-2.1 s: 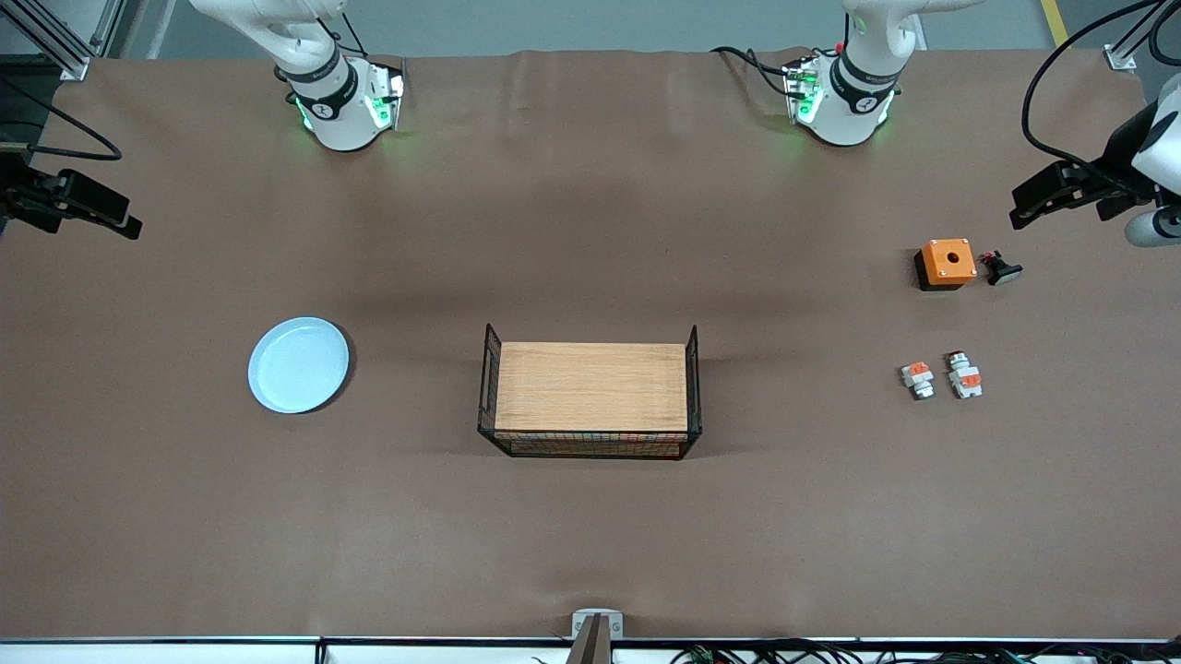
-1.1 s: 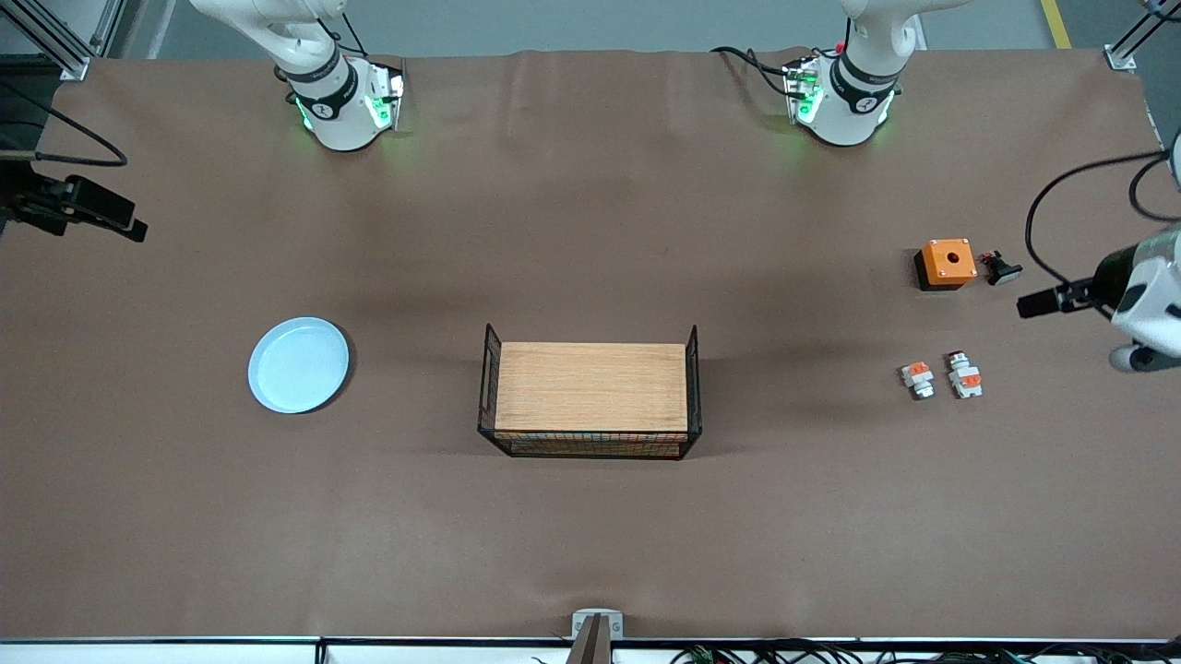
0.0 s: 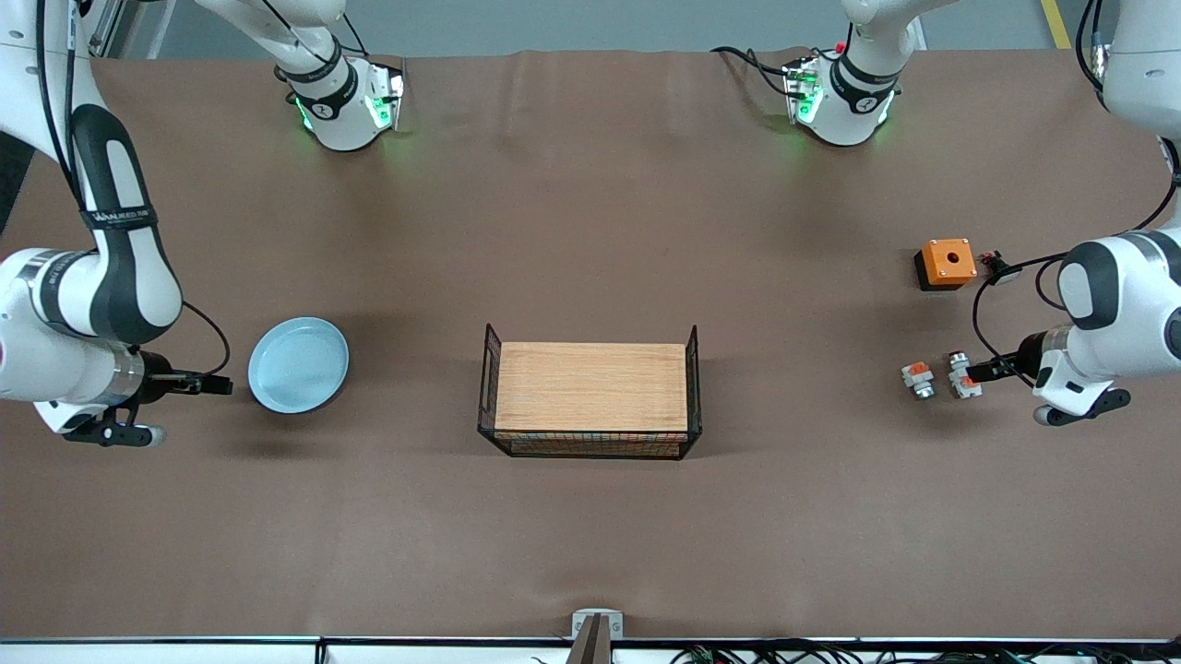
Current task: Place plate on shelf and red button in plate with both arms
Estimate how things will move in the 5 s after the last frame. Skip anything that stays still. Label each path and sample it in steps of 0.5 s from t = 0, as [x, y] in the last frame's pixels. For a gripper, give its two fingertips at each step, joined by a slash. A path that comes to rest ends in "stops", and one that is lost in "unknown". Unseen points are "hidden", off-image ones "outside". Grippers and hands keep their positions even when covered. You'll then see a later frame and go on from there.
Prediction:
light blue plate: [299, 365] [299, 365] [299, 365] [299, 365] [292, 369] [293, 371] [290, 360] [302, 313] [371, 266] [481, 230] [545, 244]
red push button: [963, 374] [963, 374] [965, 374] [974, 358] [926, 338] [811, 312] [686, 301] [675, 324] [683, 328] [689, 329] [695, 331]
robot's left gripper: [973, 373]/[1015, 359] [958, 382]/[996, 369] [959, 380]/[979, 373] [967, 369]/[987, 363] [914, 346]/[938, 340] [794, 318]/[820, 314] [675, 300]/[703, 303] [663, 320]/[690, 322] [671, 326]/[698, 328] [673, 327]/[700, 329] [680, 330]/[708, 331]
robot's right gripper: [176, 384]/[226, 388] [200, 382]/[248, 385] [215, 373]/[261, 376] [230, 372]/[268, 375] [246, 374]/[255, 375] [249, 369]/[254, 369] [235, 357]/[239, 357] [243, 309]/[247, 309] [286, 224]/[290, 224] [437, 151]/[441, 153] [525, 200]/[526, 204]

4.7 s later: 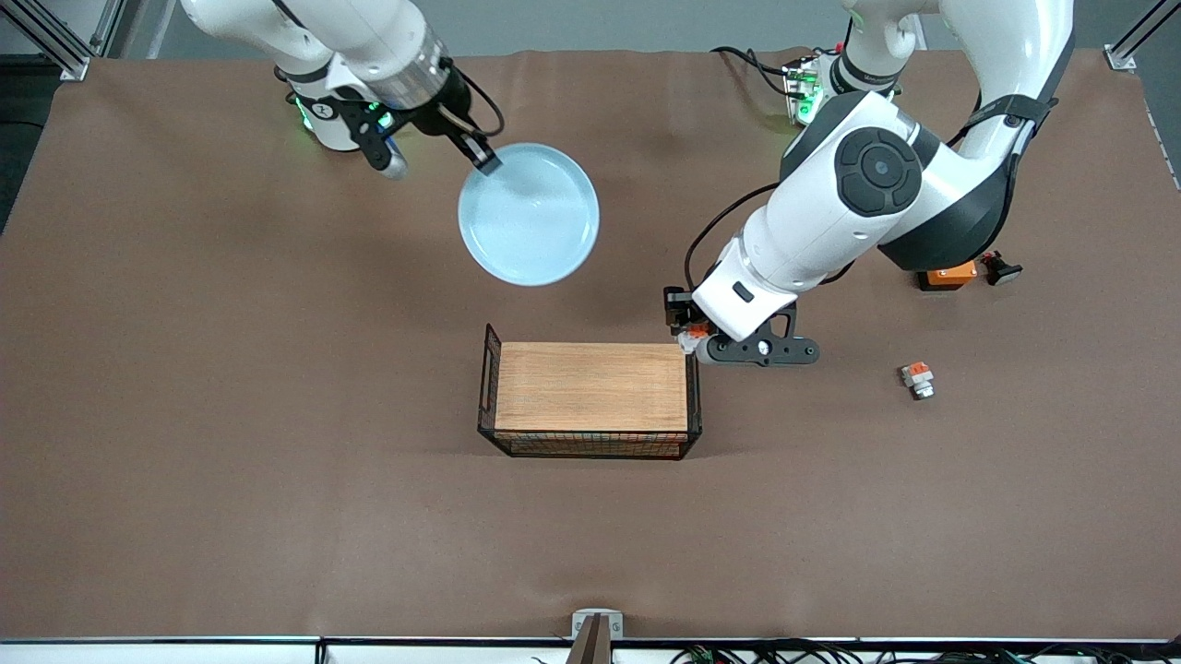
light blue plate: [528, 214] [558, 268] [581, 311] [590, 342] [594, 362] [596, 371] [600, 373] stops
red push button: [692, 330] [698, 331] [701, 332] [701, 332] [701, 332] [695, 329] [681, 348] [636, 351] [630, 354] [625, 357] [622, 358]
robot's left gripper: [675, 329]/[703, 330] [682, 330]/[709, 331] [684, 331]/[712, 332] [685, 330]/[712, 331] [685, 330]/[713, 331] [680, 327]/[707, 327] [670, 349]/[697, 349] [628, 348]/[653, 349] [613, 353]/[637, 353] [609, 351]/[667, 351] [780, 329]/[854, 317]
robot's right gripper: [490, 162]/[492, 166] [543, 221]/[544, 225] [561, 258]/[562, 262] [576, 287]/[577, 291] [577, 311]/[578, 315] [580, 319]/[582, 323] [581, 315]/[586, 331] [569, 300]/[583, 350] [539, 295]/[558, 348] [458, 257]/[493, 308] [347, 231]/[402, 269]

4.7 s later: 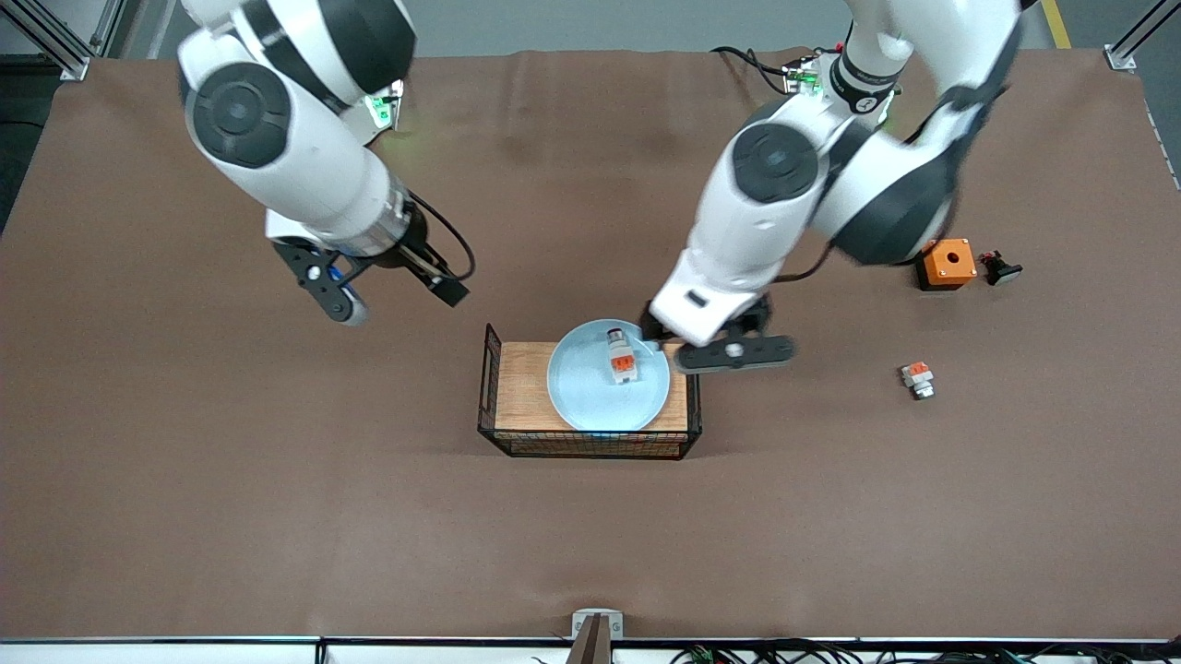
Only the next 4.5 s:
robot's left gripper: [659, 344]/[723, 339] [895, 325]/[974, 311] [1043, 325]/[1121, 305] [1130, 298]/outside [1124, 284]/outside [1073, 263]/[1160, 252] [1053, 233]/[1137, 223] [1018, 226]/[1096, 220] [1007, 222]/[1086, 218] [995, 221]/[1074, 219]
robot's right gripper: [416, 244]/[459, 291] [287, 222]/[350, 250] [162, 208]/[232, 214] [98, 196]/[172, 192] [60, 201]/[141, 196] [45, 212]/[127, 209] [41, 219]/[123, 217] [41, 230]/[121, 228] [42, 238]/[121, 236] [35, 252]/[115, 251]

